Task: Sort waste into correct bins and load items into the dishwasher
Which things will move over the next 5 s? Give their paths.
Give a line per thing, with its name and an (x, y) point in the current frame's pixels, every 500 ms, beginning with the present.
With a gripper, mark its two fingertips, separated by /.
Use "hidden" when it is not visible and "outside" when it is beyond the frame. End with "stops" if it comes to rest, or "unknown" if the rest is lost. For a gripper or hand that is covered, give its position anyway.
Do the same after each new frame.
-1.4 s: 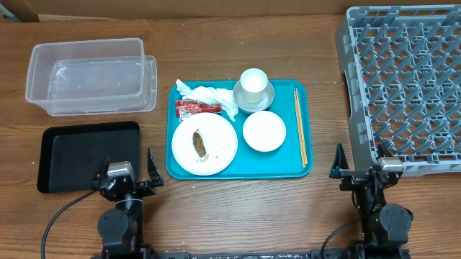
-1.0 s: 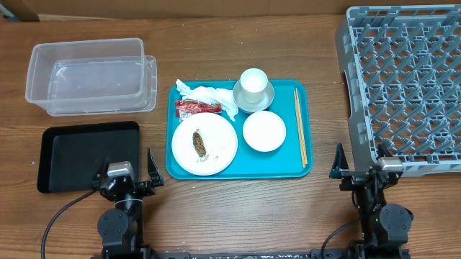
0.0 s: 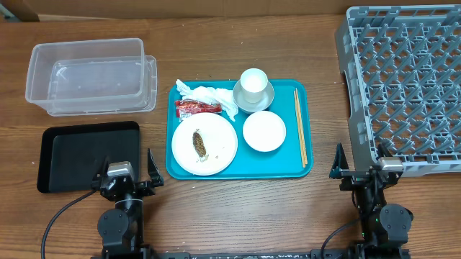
robot's left gripper: (109, 157)/(148, 150) (109, 157)/(148, 150) (139, 141)/(164, 151) (152, 128)/(180, 137) (188, 80)/(205, 83) (188, 89)/(228, 88) (196, 76)/(231, 65) (193, 95)/(215, 77) (189, 100)/(206, 83) (192, 100)/(207, 84) (194, 102)/(208, 88)

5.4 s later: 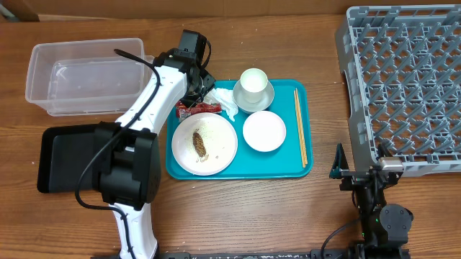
large white crumpled napkin: (218, 100) (221, 101) (211, 85) (194, 67) (141, 53) (77, 62) (61, 85) stops
robot's left gripper: (197, 97)/(205, 89) (203, 97)/(203, 97) (200, 78)/(200, 78) (198, 53)/(198, 53) (115, 30)/(115, 30) (67, 58)/(82, 32) (129, 62)/(151, 36) (181, 83)/(213, 77) (181, 96)/(206, 95) (187, 95)/(208, 98) (190, 98)/(210, 104)

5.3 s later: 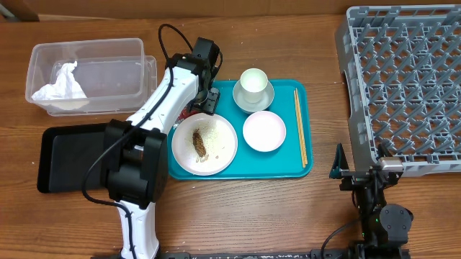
small white crumpled napkin: hidden hidden hidden (193, 76) hidden (101, 80) stops
red wrapper: (190, 113) (190, 113) (190, 113) (187, 109) (187, 109) (187, 109) (187, 109) (187, 109) (186, 110) (186, 111) (185, 73)
robot's left gripper: (189, 103)/(209, 108) (193, 102)/(207, 106) (199, 107)/(199, 107) (196, 65)/(196, 65) (111, 41)/(111, 41) (84, 62)/(107, 43) (168, 68)/(194, 63) (170, 78)/(204, 87) (186, 91)/(210, 104) (199, 101)/(199, 101) (190, 43)/(190, 43)

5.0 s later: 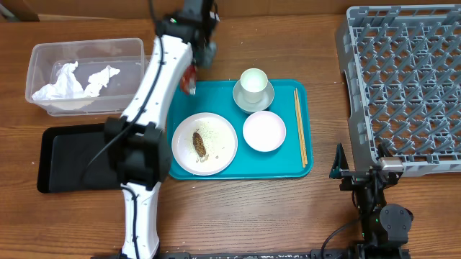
red wrapper: (188, 78) (144, 59) (122, 77) (128, 76) stops
robot's left gripper: (193, 50)/(193, 50) (101, 21)/(106, 19) (89, 46)/(104, 28) (151, 49)/(167, 39) (185, 81)/(211, 78) (234, 101)/(234, 101) (243, 124)/(243, 124) (235, 121)/(235, 121) (245, 131)/(245, 131) (230, 134)/(232, 134) (225, 136)/(241, 136)

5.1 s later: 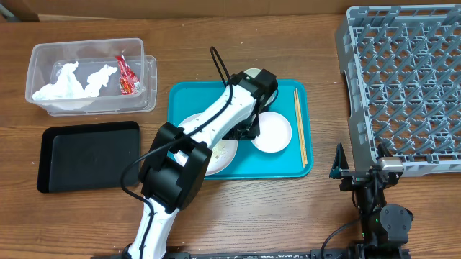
large white plate: (205, 144) (201, 142) (193, 135) (177, 124) (128, 118) (104, 123) (104, 125) (111, 124) (113, 122) stops
brown food scrap: hidden hidden hidden (169, 124) hidden hidden hidden (107, 144) (111, 147) (108, 155) (100, 160)
white rice grains: (210, 142) (206, 140) (198, 132) (181, 121) (132, 117) (108, 127) (104, 135) (107, 139) (103, 141) stops
robot's left gripper: (227, 138)/(240, 137) (231, 142)/(231, 142) (226, 138)/(226, 138) (212, 123)/(213, 123) (156, 101)/(156, 101) (131, 100)/(132, 100) (123, 98)/(123, 98) (118, 92)/(118, 92) (116, 90)/(116, 90) (114, 88)/(115, 88) (114, 84)/(114, 84)

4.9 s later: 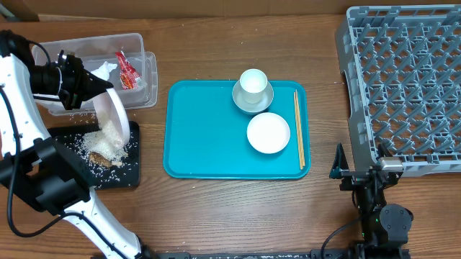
large white plate: (112, 119) (125, 120) (107, 124) (119, 124) (102, 124) (107, 116) (124, 112) (189, 128) (203, 137) stops
robot's left gripper: (113, 86)/(113, 86) (121, 89)/(121, 88) (99, 95)/(99, 95) (105, 97)/(105, 97) (83, 98)/(83, 98) (82, 97)/(82, 97) (136, 95)/(136, 95) (229, 125)/(229, 125) (226, 134)/(236, 135) (207, 118)/(238, 117) (101, 96)/(139, 74)

